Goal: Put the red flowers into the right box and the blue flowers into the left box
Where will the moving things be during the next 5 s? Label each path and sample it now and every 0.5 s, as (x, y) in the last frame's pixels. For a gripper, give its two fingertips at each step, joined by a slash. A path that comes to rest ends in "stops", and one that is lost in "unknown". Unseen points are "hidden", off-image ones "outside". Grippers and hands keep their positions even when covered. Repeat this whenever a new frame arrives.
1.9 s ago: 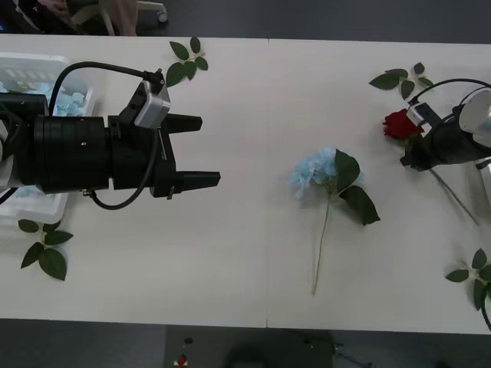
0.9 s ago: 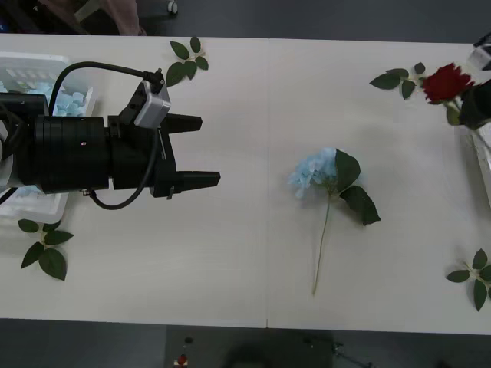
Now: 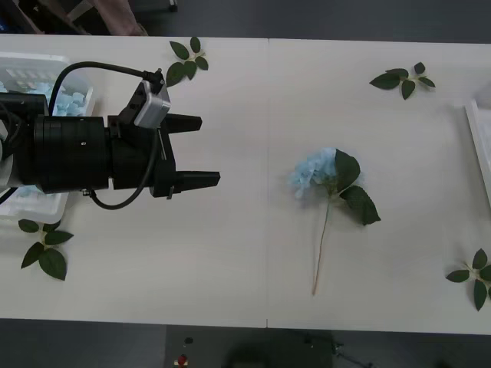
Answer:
blue hydrangea flower: (332, 193) (332, 193) (332, 193) (332, 193) (332, 193) (332, 193) (325, 179) (331, 111) (318, 63) (277, 45) (256, 37)
robot's left gripper: (216, 175)/(201, 126) (216, 175)/(201, 126) (216, 175)/(201, 126) (216, 175)/(201, 126) (216, 175)/(201, 126) (216, 175)/(201, 126) (216, 175)/(201, 126) (216, 175)/(201, 126) (216, 175)/(201, 126) (239, 173)/(221, 152) (289, 136)/(271, 124)
robot's right gripper: outside outside (469, 105)/outside (385, 159)/(413, 174) (310, 202)/(339, 212) (301, 192)/(328, 202) (315, 187)/(318, 188) (319, 150)/(320, 150) (306, 78)/(306, 78) (268, 51)/(268, 50) (243, 49)/(243, 49)

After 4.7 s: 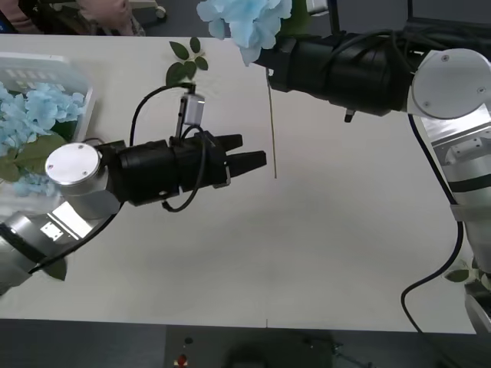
blue hydrangea flower: (261, 38) (252, 37) (251, 33) (156, 32) (64, 78) (14, 153) (12, 155) (12, 155) (12, 155) hidden hidden
robot's left gripper: (263, 157)/(243, 141) (289, 132)/(279, 125) (284, 130)/(284, 130) (209, 118)/(209, 118) outside outside outside (41, 90)/(34, 76) (164, 158)/(149, 124) (175, 182)/(162, 137) (175, 182)/(163, 137)
robot's right gripper: (252, 50)/(252, 50) (243, 49)/(243, 49) (242, 49)/(242, 49) (248, 48)/(271, 44) (296, 91)/(313, 69) (282, 188)/(289, 149) (256, 188)/(266, 148) (251, 186)/(262, 145) stops

